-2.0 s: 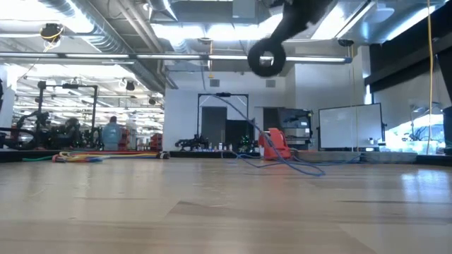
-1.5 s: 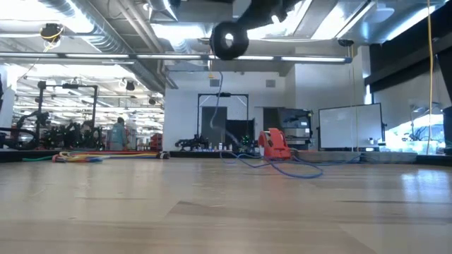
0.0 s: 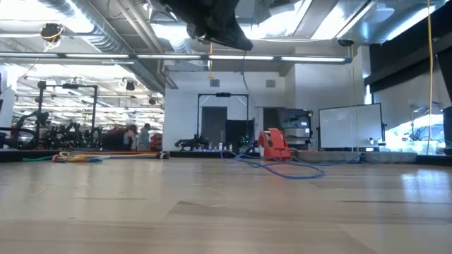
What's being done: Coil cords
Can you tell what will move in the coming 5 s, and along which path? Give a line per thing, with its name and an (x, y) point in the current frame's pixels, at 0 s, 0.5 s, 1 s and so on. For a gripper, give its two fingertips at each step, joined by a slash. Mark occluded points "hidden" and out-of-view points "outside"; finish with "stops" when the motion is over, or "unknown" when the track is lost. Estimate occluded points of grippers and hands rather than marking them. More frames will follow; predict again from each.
blue cord: (258, 138) (249, 141) (237, 141) (225, 141) (212, 141) (204, 141) (195, 141) (205, 137) (207, 133) (202, 128) (188, 123)
robot's left gripper: (250, 68)/(250, 68) (245, 76)/(245, 76) (205, 46)/(205, 46) (187, 14)/(187, 14) outside (224, 17)/(224, 17) (233, 48)/(233, 48) (240, 66)/(240, 66) (239, 70)/(239, 70) (226, 66)/(226, 66) (187, 28)/(187, 28)
robot's right gripper: outside outside outside (262, 14)/(262, 14) (241, 49)/(241, 49) (228, 41)/(229, 41) (231, 19)/(231, 19) outside outside outside outside

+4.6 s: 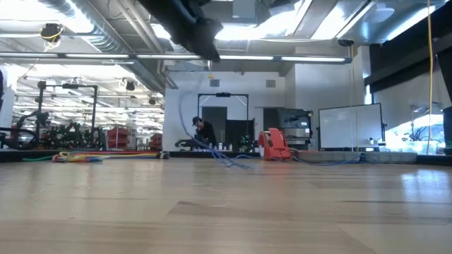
black spool: hidden hidden (257, 59) (227, 59) (217, 46) (227, 35) (232, 55) (228, 50) (223, 40) (225, 43) (224, 32)
blue cord: (201, 127) (184, 123) (191, 122) (210, 120) (200, 123) (170, 138) (164, 144) stops
robot's left gripper: (218, 58)/(218, 58) (182, 19)/(182, 19) outside outside (236, 9)/(236, 9) (194, 78)/(194, 78) (189, 116)/(189, 119) (202, 34)/(204, 30) (205, 30)/(208, 27) (201, 20)/(203, 18) (208, 23)/(207, 19)
robot's right gripper: outside (281, 8)/(281, 9) (260, 52)/(260, 52) (225, 56)/(225, 56) (223, 48)/(223, 48) (235, 29)/(235, 29) (238, 52)/(238, 52) (234, 43)/(234, 43) (228, 34)/(228, 34) (230, 37)/(230, 37) (229, 24)/(229, 24)

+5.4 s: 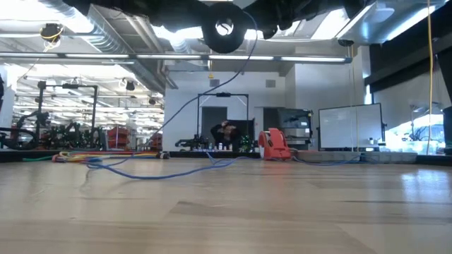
black spool: (224, 28) (224, 26) (223, 26) (223, 30) (220, 33) (218, 35) (218, 35) (219, 31) (216, 34) (214, 38) (215, 38)
robot's left gripper: (214, 20)/(212, 15) (218, 24)/(217, 21) (218, 21)/(218, 21) (217, 24)/(217, 24) (213, 25)/(213, 25) (212, 27)/(212, 27) (211, 28)/(211, 28) (212, 26)/(212, 26) (205, 27)/(205, 27) stops
robot's right gripper: (229, 22)/(229, 22) (229, 21)/(228, 21) (228, 23)/(228, 23) (234, 21)/(234, 24) (277, 53)/(277, 53) (249, 84)/(249, 80) (223, 92)/(229, 93) (211, 89)/(217, 93) (229, 93)/(233, 85) (215, 88)/(212, 73) (215, 90)/(214, 87)

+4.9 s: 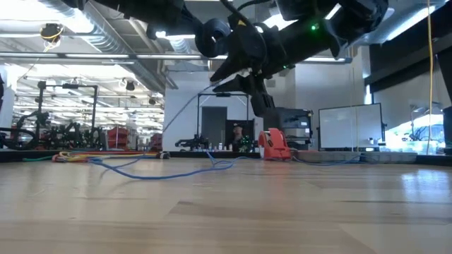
black spool: (213, 38) (220, 35) (222, 39) (225, 42) (224, 43) (224, 43) (225, 42) (225, 42) (226, 41) (226, 40) (227, 34)
blue cord: (165, 145) (160, 143) (161, 137) (163, 131) (172, 122) (174, 121) (173, 121) (173, 122) (170, 125) (177, 132) (195, 139)
robot's left gripper: (206, 30)/(206, 29) (213, 26)/(213, 26) (217, 34)/(217, 34) (217, 35)/(217, 35) (216, 35)/(217, 35) (216, 35)/(217, 35) (217, 34)/(217, 34) (217, 33)/(217, 33) (218, 35)/(218, 35) (218, 32)/(218, 32) (219, 28)/(219, 28)
robot's right gripper: (215, 91)/(213, 82) (203, 81)/(203, 81) (201, 33)/(201, 33) (216, 10)/(216, 10) (235, 17)/(235, 16) (250, 53)/(251, 52) (244, 30)/(248, 28) (249, 48)/(253, 44) (250, 23)/(250, 23) (263, 71)/(262, 70) outside

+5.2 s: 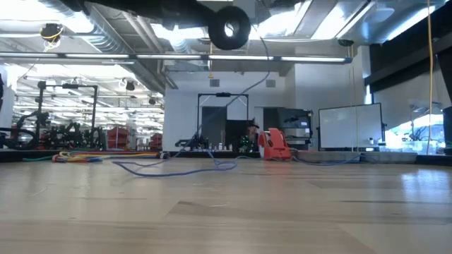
black spool: (229, 28) (229, 30) (229, 30) (225, 23) (223, 20) (223, 21) (224, 22) (226, 21) (237, 11) (241, 8) (241, 10)
blue cord: (196, 140) (196, 140) (196, 140) (196, 139) (196, 138) (196, 138) (196, 138) (194, 138) (184, 139) (178, 139) (175, 138)
robot's left gripper: (221, 19)/(221, 19) (221, 20)/(221, 20) (221, 20)/(221, 20) (218, 15)/(218, 15) (218, 12)/(218, 12) (217, 14)/(217, 14) (217, 13)/(217, 13) (218, 12)/(218, 12) (207, 29)/(208, 25) (242, 50)/(245, 49) (246, 57)/(249, 57)
robot's right gripper: (279, 13)/(273, 12) (261, 40)/(261, 41) (240, 42)/(243, 44) (247, 24)/(246, 30) (234, 21)/(232, 29) (245, 3)/(241, 14) (230, 14)/(228, 21) (229, 19)/(229, 20) (244, 1)/(244, 1) (253, 10)/(253, 10) (253, 12)/(253, 12)

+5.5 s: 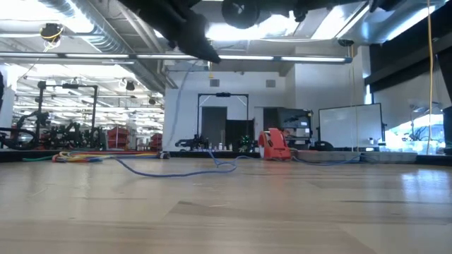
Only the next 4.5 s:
black spool: (241, 11) (238, 20) (236, 29) stops
blue cord: (172, 138) (161, 133) (149, 129) (142, 122) (130, 122) (144, 132) (164, 144) (177, 151) stops
robot's left gripper: (220, 60)/(220, 60) (192, 27)/(192, 27) outside outside (222, 6)/(222, 6) (136, 86)/(135, 87) (186, 49)/(187, 45) (242, 83)/(248, 80) (245, 90)/(249, 84) (253, 74)/(258, 67)
robot's right gripper: (250, 4)/(250, 4) outside (245, 20)/(245, 20) (242, 24)/(242, 25) stops

